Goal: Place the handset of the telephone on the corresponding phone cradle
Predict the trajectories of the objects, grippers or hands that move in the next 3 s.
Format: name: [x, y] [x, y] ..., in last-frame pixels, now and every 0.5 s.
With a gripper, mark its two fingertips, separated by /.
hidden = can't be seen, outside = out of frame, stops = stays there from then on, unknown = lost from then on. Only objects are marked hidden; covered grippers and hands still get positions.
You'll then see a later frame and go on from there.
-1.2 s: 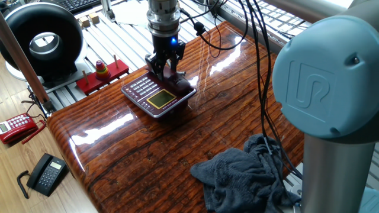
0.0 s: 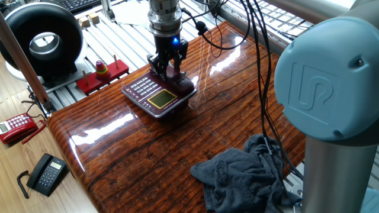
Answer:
gripper: [167, 78]/[175, 74] [164, 78]/[173, 74] [163, 78]/[176, 71] [161, 78]/[176, 70] [160, 78]/[175, 70] [165, 71]/[171, 68] [173, 58]/[174, 58]

